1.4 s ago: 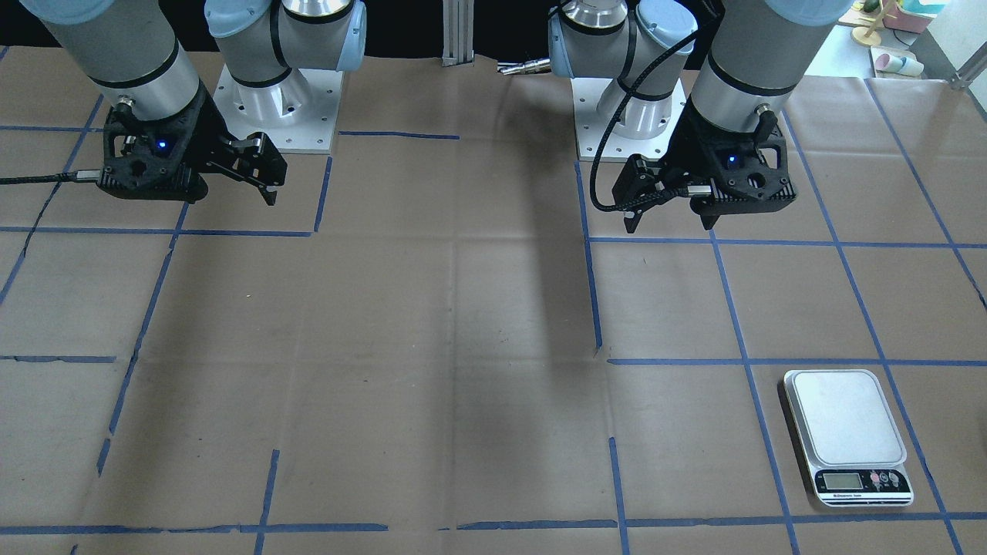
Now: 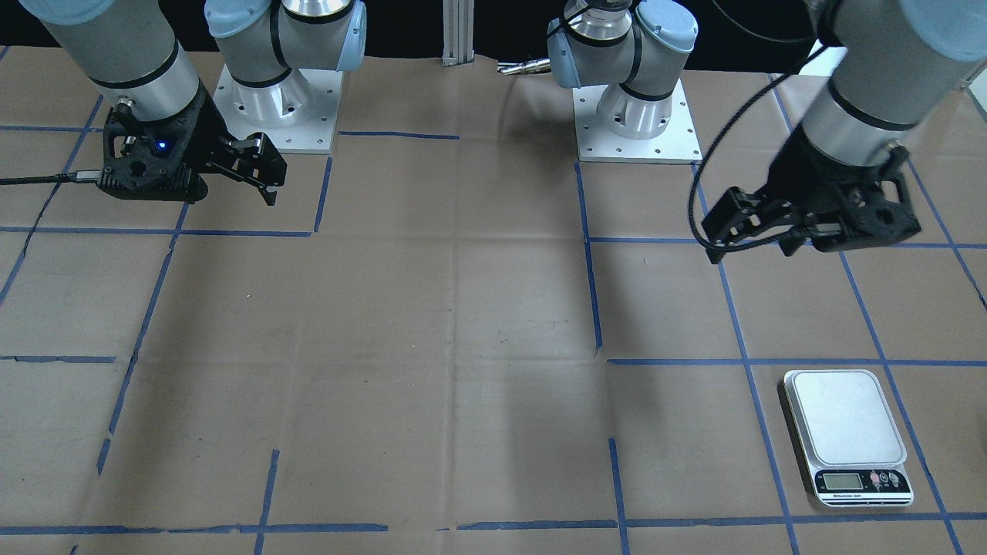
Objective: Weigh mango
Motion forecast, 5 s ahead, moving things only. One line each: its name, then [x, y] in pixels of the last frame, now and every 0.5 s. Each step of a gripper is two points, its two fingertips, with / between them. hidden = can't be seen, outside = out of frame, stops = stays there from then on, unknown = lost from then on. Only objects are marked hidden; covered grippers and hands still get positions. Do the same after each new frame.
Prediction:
red-yellow mango: hidden hidden hidden hidden hidden hidden hidden hidden hidden [908, 385] [893, 403]
robot's left gripper: [797, 259]/[732, 265] [981, 318]/[919, 323] outside outside outside outside outside outside outside/[965, 403] [899, 395]/[864, 398] [881, 414]/[846, 416]

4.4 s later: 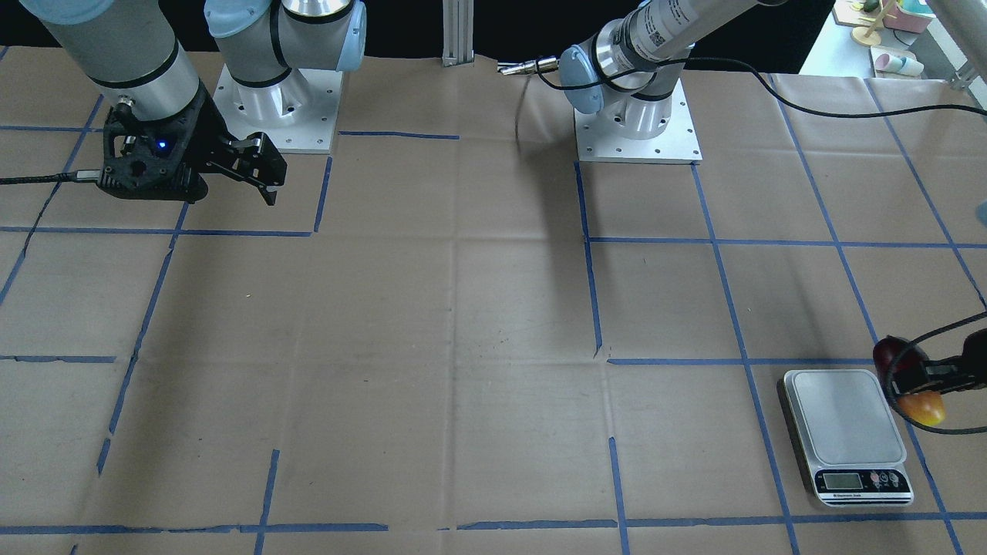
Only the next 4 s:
red-yellow mango: [910, 382] [895, 401] [880, 419] stops
robot's left gripper: [908, 394]/[873, 396] [880, 410]/[846, 413] [887, 430]/[851, 433] [916, 427]/[861, 433] [914, 350]/[855, 359] [803, 268]/[738, 281] [700, 242]/[632, 251] [683, 233]/[614, 235] [687, 232]/[616, 229]

